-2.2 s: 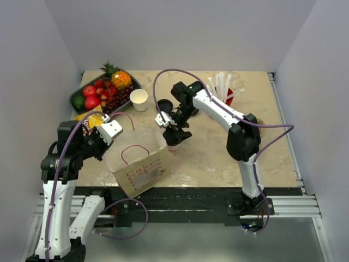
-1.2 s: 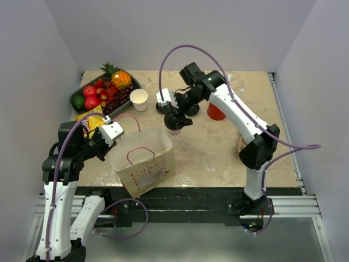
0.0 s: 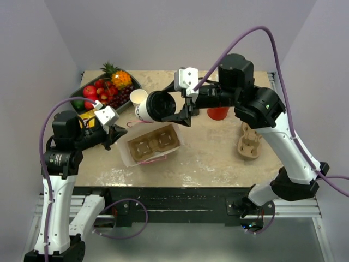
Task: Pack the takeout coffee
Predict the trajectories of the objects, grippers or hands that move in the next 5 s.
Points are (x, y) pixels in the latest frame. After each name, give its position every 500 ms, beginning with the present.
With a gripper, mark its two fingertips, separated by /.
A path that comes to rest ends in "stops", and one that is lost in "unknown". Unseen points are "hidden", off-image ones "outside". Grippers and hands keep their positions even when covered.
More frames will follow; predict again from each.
paper bag with pink handles: (149, 144) (148, 144) (149, 146) (150, 149) (151, 149) (151, 150) (152, 154) (153, 156) (153, 156) (152, 150) (151, 144)
white coffee cup with black lid: (155, 107) (165, 100) hidden hidden hidden hidden hidden hidden hidden hidden hidden
brown cardboard cup carrier: (154, 144) (155, 147) (156, 147) (156, 146) (156, 146) (153, 145) (154, 149) (154, 151) (153, 151) (154, 147) (153, 144)
robot's left gripper: (127, 130)/(127, 130) (128, 129)/(128, 129) (129, 130)/(129, 130) (131, 135)/(131, 135) (130, 137)/(130, 137) (127, 134)/(127, 134) (126, 143)/(126, 143) (126, 145)/(126, 145) (129, 146)/(129, 146) (130, 142)/(130, 142) (130, 141)/(130, 141)
robot's right gripper: (163, 116)/(163, 90) (172, 111)/(175, 83) (170, 134)/(169, 110) (168, 152)/(162, 130) (161, 155)/(154, 137) (162, 160)/(154, 141) (162, 161)/(155, 142) (169, 165)/(160, 148) (169, 154)/(162, 138) (165, 152)/(158, 135) (160, 145)/(157, 129)

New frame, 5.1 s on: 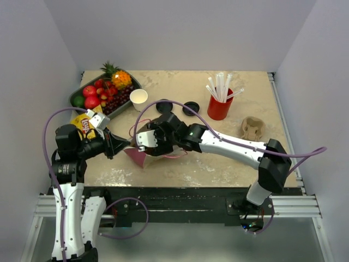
paper bag with pink handles: (151, 143) (145, 142) (143, 140) (143, 141) (143, 142) (146, 144) (150, 151) (152, 154) (151, 153) (153, 153) (154, 154)
brown cardboard cup carrier: (153, 143) (149, 141) (148, 140) (148, 140) (148, 141) (150, 143) (151, 149) (151, 154) stops
robot's left gripper: (130, 141)/(130, 141) (127, 135)/(127, 135) (125, 134)/(125, 134) (123, 133)/(123, 133) (122, 133)/(122, 133) (126, 131)/(126, 131) (129, 141)/(129, 141) (131, 139)/(135, 153) (130, 126)/(136, 137) (125, 120)/(133, 127) (123, 109)/(132, 118)
robot's right gripper: (160, 145)/(157, 128) (152, 136)/(154, 120) (145, 133)/(150, 119) (150, 137)/(154, 122) (151, 138)/(155, 122) (155, 143)/(159, 127) (157, 154)/(160, 137) (157, 158)/(160, 141) (154, 156)/(159, 140) (156, 156)/(159, 139) (158, 154)/(160, 136)

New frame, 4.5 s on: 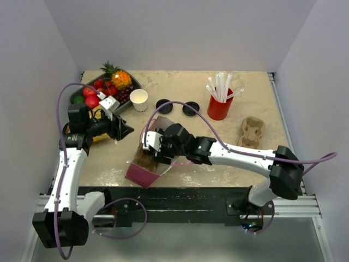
paper bag with pink handles: (153, 153) (154, 154) (153, 156) (150, 157) (148, 155) (148, 153) (148, 147) (149, 143) (153, 139) (153, 139) (157, 142)
white coffee cup with black lid: hidden hidden (157, 140) (158, 137) (159, 118) (160, 106) (163, 99) (167, 101) (176, 109) (160, 123) (157, 147)
brown cardboard cup carrier: (151, 154) (153, 155) (156, 157) (155, 156) (153, 158) (153, 156) (152, 153) (153, 149) (154, 145) (154, 144) (158, 144)
robot's left gripper: (126, 122)/(133, 128) (123, 108)/(132, 118) (124, 112)/(133, 128) (123, 110)/(133, 123) (121, 126)/(132, 135) (132, 129)/(139, 133) (138, 128)/(138, 128) (151, 120)/(151, 120) (157, 115)/(157, 115) (161, 113)/(161, 113) (165, 116)/(165, 116)
robot's right gripper: (156, 156)/(159, 139) (158, 154)/(160, 136) (159, 146)/(161, 127) (160, 143)/(164, 124) (160, 125)/(167, 105) (165, 103)/(176, 84) (166, 102)/(176, 82) (168, 112)/(175, 88) (180, 121)/(185, 96) (162, 134)/(159, 110) (161, 155)/(155, 135)

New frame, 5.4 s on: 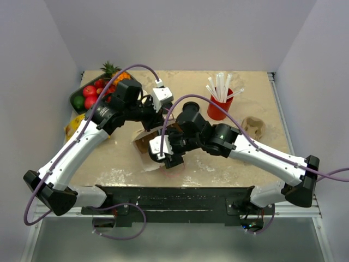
paper bag with pink handles: (159, 145) (161, 147) (161, 148) (160, 148) (159, 146) (158, 145) (156, 141) (158, 138) (158, 147) (160, 152) (163, 141)
white coffee cup with black lid: (159, 151) (158, 147) (155, 147) (151, 146) (151, 145) (149, 142) (150, 139) (152, 137) (153, 146) (154, 150) hidden
robot's left gripper: (166, 123)/(166, 123) (169, 127)/(169, 127) (167, 125)/(167, 125) (167, 125)/(167, 125) (167, 126)/(167, 126) (166, 129)/(166, 129) (164, 127)/(164, 127) (166, 126)/(166, 126) (163, 139)/(163, 139) (166, 141)/(165, 141) (164, 121)/(166, 118)
robot's right gripper: (162, 160)/(157, 140) (157, 155)/(153, 137) (153, 155)/(148, 137) (153, 157)/(147, 140) (152, 158)/(146, 142) (150, 153)/(144, 138) (149, 148)/(144, 133) (151, 145)/(147, 129) (152, 156)/(146, 140) (158, 165)/(151, 148) (159, 148)/(155, 132)

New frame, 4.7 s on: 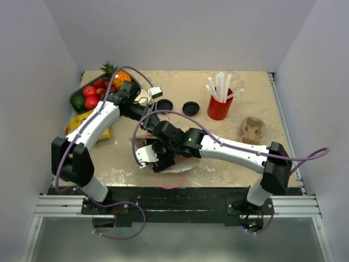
paper bag with pink handles: (163, 151) (163, 135) (164, 126) (166, 125) (168, 122) (171, 118) (172, 118) (173, 120) (176, 121) stops
brown cardboard cup carrier: hidden hidden (165, 131) (165, 131) (167, 129) (169, 126) (170, 126) (172, 127) (175, 129) stops
robot's left gripper: (167, 135)/(167, 134) (163, 118)/(165, 114) (155, 107)/(162, 106) (153, 92)/(159, 96) (140, 88)/(147, 91) (140, 104)/(147, 105) (140, 105)/(148, 106) (137, 103)/(148, 107) (140, 103)/(150, 108) (141, 103)/(151, 108) (143, 102)/(153, 108)
robot's right gripper: (160, 161)/(153, 145) (158, 144)/(154, 127) (156, 136)/(153, 120) (155, 135)/(152, 119) (157, 132)/(155, 116) (154, 131)/(153, 115) (153, 129)/(153, 113) (157, 130)/(157, 114) (160, 132)/(161, 116) stops

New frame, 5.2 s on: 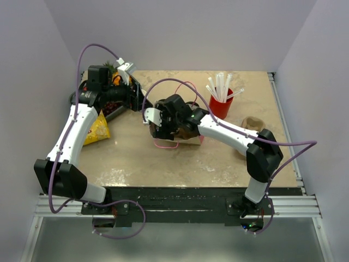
paper bag with pink handles: (177, 123) (179, 124) (180, 125) (180, 125) (183, 127) (185, 124) (188, 121) (190, 117) (192, 114) stops
white coffee cup with black lid: (170, 129) (171, 129) (173, 129) (173, 129) (175, 131) (176, 128) (177, 125) hidden hidden hidden hidden
brown cardboard cup carrier: (178, 132) (180, 133) (182, 133) (182, 133) (185, 135) (186, 132) (188, 129) hidden hidden hidden hidden
robot's left gripper: (144, 101)/(153, 107) (144, 99)/(154, 105) (145, 100)/(154, 106) (147, 104)/(156, 109) (153, 110)/(159, 116) (156, 113)/(161, 119) (158, 114)/(163, 119) (162, 109)/(167, 113) (165, 100)/(169, 104) (147, 65)/(156, 76) (135, 71)/(148, 82)
robot's right gripper: (162, 134)/(163, 116) (164, 136)/(166, 116) (166, 135)/(168, 118) (168, 131)/(168, 119) (170, 136)/(169, 120) (169, 130)/(171, 112) (167, 125)/(171, 105) (168, 114)/(174, 92) (174, 92)/(185, 70) (217, 68)/(236, 55) (239, 88)/(253, 84)

